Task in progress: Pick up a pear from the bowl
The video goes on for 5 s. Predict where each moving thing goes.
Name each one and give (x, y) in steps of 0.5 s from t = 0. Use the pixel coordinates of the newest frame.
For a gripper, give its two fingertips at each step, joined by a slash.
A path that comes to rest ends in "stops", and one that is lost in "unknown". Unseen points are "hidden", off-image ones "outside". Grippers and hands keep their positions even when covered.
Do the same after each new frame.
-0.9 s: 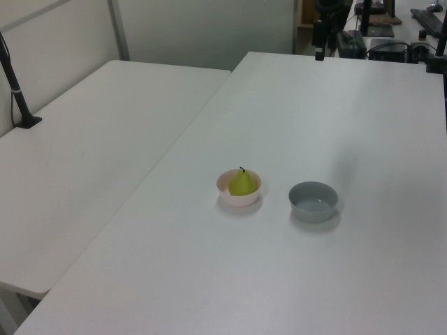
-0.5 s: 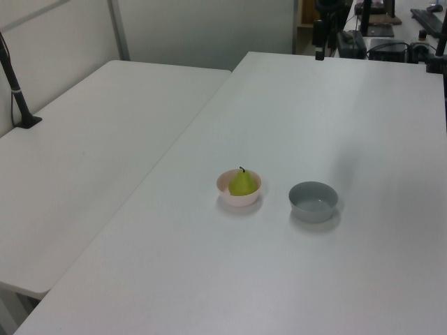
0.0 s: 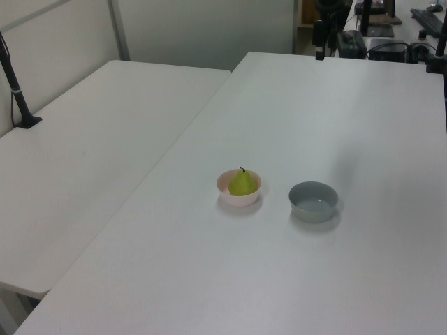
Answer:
green pear: (242, 184) (242, 184) (242, 184) (242, 184) (242, 184) (242, 184) (242, 184) (242, 184) (233, 163) (252, 121) (284, 92)
gripper: (331, 49)/(320, 60) (321, 60)/(313, 73) (289, 90)/(282, 106) (269, 112)/(261, 130) (256, 152)/(248, 173) (253, 161)/(246, 183) (249, 175)/(243, 195) (248, 177)/(243, 194) (240, 157)/(233, 173) (257, 114)/(249, 127) (292, 86)/(285, 97)

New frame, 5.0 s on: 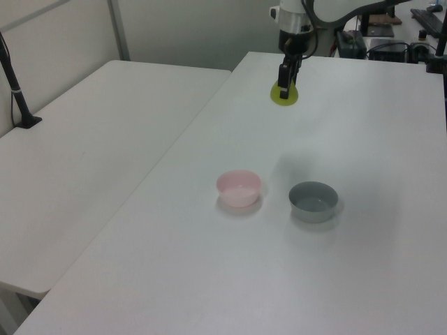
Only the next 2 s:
green pear: (284, 91) (294, 112) (292, 131) (292, 137) (292, 137)
gripper: (291, 86)/(284, 98) (301, 104)/(295, 116) (297, 126)/(293, 140) (296, 126)/(290, 143) (302, 85)/(295, 101)

